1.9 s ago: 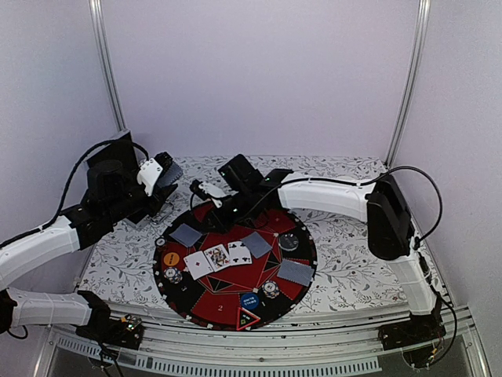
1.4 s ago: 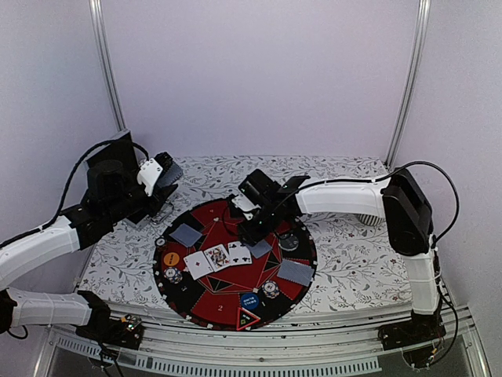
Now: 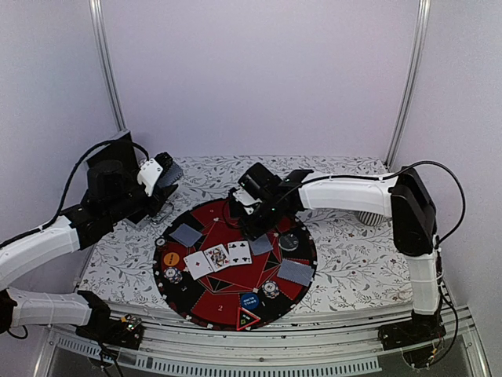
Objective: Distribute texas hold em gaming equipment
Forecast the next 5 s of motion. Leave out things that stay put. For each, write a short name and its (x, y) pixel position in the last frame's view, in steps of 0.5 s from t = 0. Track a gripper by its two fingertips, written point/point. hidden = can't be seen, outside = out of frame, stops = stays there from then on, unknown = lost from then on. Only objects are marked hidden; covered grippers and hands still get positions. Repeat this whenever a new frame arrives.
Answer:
robot's right gripper: (243, 235)/(253, 228) (246, 266)/(247, 266) (250, 266)/(251, 266) (248, 260)/(249, 260) (247, 250)/(248, 250) (225, 230)/(226, 229) (226, 237)/(226, 237) (224, 244)/(225, 243) (250, 209)/(252, 208) (272, 226)/(273, 225) (265, 230)/(267, 230)

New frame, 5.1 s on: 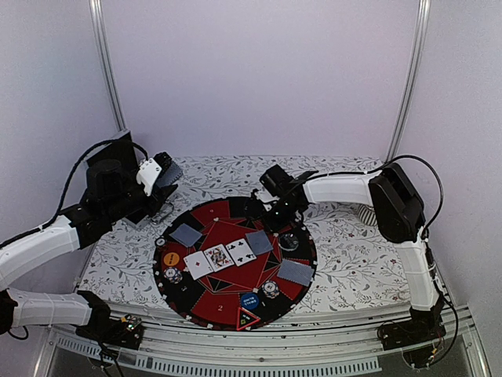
deck of blue-backed cards: (169, 174) (169, 174) (169, 174) (169, 174) (169, 174) (169, 175) (176, 185) (183, 194) (185, 199) stops
blue-backed playing card: (169, 174) (169, 174) (169, 174) (169, 174) (169, 174) (170, 174) (177, 184) (184, 193) (186, 198) stops
clear round dealer button: (289, 242) (289, 242) (289, 242) (289, 242) (289, 242) (289, 242) (293, 246) (298, 249) stops
robot's left gripper: (165, 175)/(176, 186) (166, 175)/(176, 186) (166, 175)/(176, 186) (166, 175)/(176, 186) (166, 175)/(176, 186) (166, 175)/(176, 186) (167, 176)/(177, 187) (187, 195)/(193, 210) (190, 198)/(196, 213) stops
robot's right gripper: (265, 231)/(266, 230) (261, 235)/(262, 235) (272, 234)/(273, 234) (272, 243)/(273, 243) (271, 246)/(272, 245) (276, 234)/(277, 233) (290, 243)/(292, 242) (239, 179)/(250, 175) (183, 208)/(197, 199) (186, 198)/(203, 191) (196, 196)/(208, 191)

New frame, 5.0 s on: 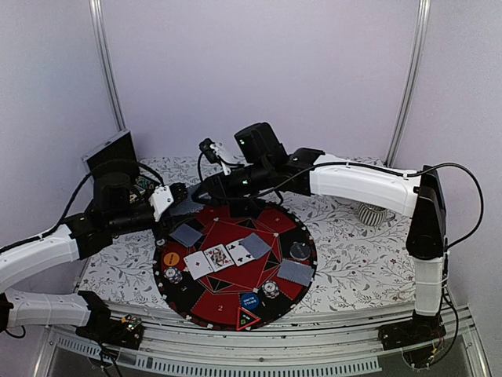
blue-backed playing card: (189, 199) (199, 194) (238, 175) (268, 184) (275, 218) (275, 225) (277, 228) (277, 229) (277, 229) (275, 230) (273, 231)
robot's right gripper: (196, 196)/(208, 191) (205, 191)/(207, 191) (221, 170)/(221, 170) (281, 185)/(281, 185) (277, 215)/(277, 215) (277, 228)/(284, 232) (285, 221)/(288, 222) (273, 206)/(281, 206) (276, 222)/(287, 216) (276, 230)/(283, 227) (276, 231)/(283, 228)

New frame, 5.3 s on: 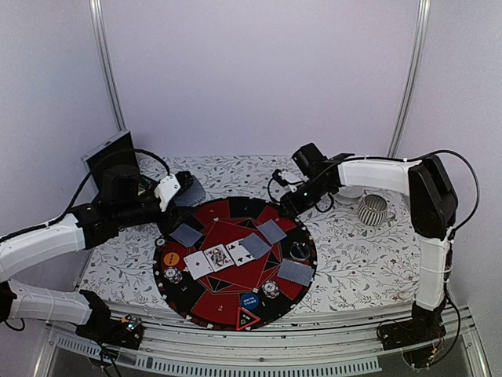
deck of blue-backed cards: (189, 192) (152, 185) hidden hidden hidden hidden (137, 258) stops
robot's left gripper: (190, 196)/(197, 209) (153, 198)/(164, 200) (133, 254)/(144, 252) (137, 268)/(148, 263) (135, 265)/(150, 256) (131, 269)/(149, 255) (120, 264)/(143, 245) (109, 198)/(139, 189) (96, 198)/(125, 190) (100, 205)/(128, 200) (109, 192)/(137, 191)
robot's right gripper: (280, 215)/(289, 211) (289, 196)/(300, 190) (295, 200)/(306, 192) (294, 198)/(305, 190) (293, 197)/(304, 190) (293, 198)/(303, 190) (290, 202)/(309, 189) (361, 159)/(385, 159) (399, 193)/(423, 200) (392, 197)/(416, 201) (382, 191)/(405, 189)

